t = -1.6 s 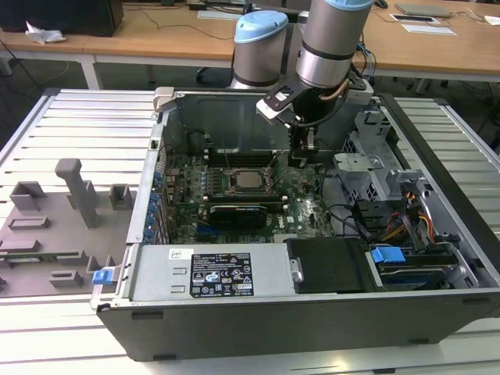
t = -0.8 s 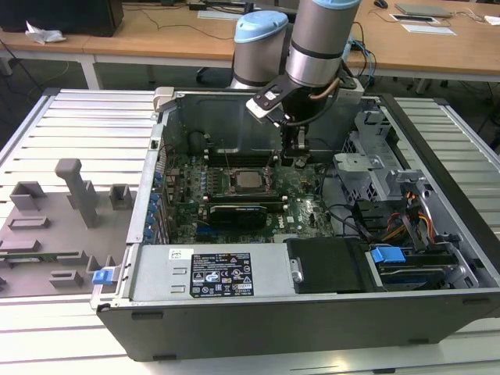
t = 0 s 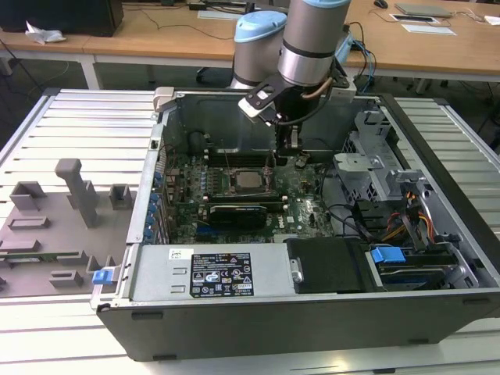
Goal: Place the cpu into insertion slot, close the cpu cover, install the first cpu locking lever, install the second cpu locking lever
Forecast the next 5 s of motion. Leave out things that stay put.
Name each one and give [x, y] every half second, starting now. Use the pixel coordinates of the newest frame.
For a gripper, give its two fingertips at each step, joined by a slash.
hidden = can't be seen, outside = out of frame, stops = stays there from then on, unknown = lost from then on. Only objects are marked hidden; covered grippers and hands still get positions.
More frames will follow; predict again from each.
metal CPU cover: [267, 167] [262, 171] [257, 174] [251, 178] stops
metal CPU locking lever: [267, 176] [262, 179] [258, 182] [253, 185] stops
gripper: [280, 164]/[280, 164] [276, 164]/[276, 164] [274, 164]/[274, 164] [270, 164]/[270, 163] [264, 164]/[264, 164] [259, 167]/[259, 167] stops

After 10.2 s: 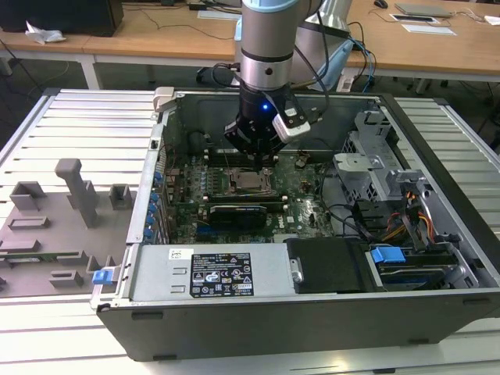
gripper: [258, 169]/[258, 169] [256, 170]/[256, 170] [254, 170]/[254, 170] [251, 173]/[250, 173] [249, 175]/[249, 175] [246, 176]/[246, 176] [243, 177]/[243, 177] [242, 178]/[242, 178] [239, 179]/[239, 179] stops

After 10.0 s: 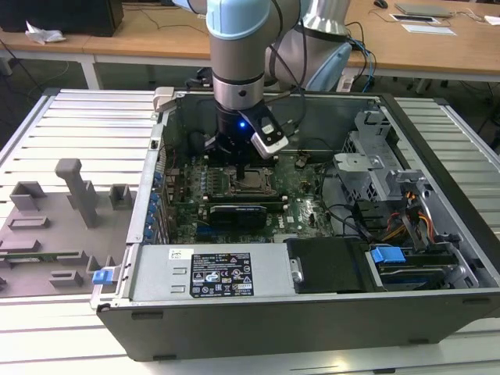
gripper: [241, 177]/[241, 177] [247, 179]/[246, 179] [249, 178]/[248, 178] [249, 172]/[249, 172] [249, 171]/[249, 171] [249, 171]/[249, 171] [249, 171]/[249, 171] [249, 171]/[249, 171] [249, 171]/[249, 171] [250, 166]/[250, 166] [250, 164]/[250, 164]

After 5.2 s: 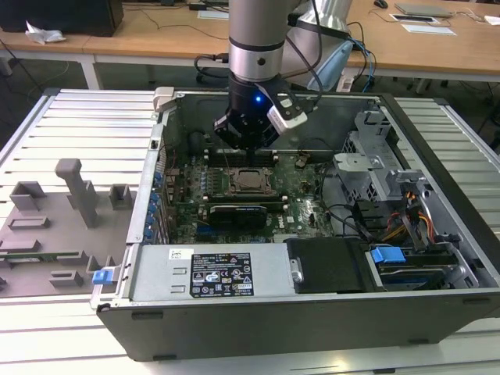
metal CPU locking lever: [226, 157] [226, 157] [226, 157] [226, 157] [226, 157] [226, 157] [226, 157] [226, 157] [226, 157] [231, 158] [239, 160]
gripper: [250, 164]/[250, 164] [247, 164]/[246, 164] [238, 163]/[238, 163] [233, 163]/[232, 163] [228, 163]/[227, 163] [224, 162]/[223, 162] [220, 160]/[220, 160] [219, 159]/[219, 159] [217, 155]/[217, 155] [216, 150]/[216, 150] [223, 150]/[223, 150]

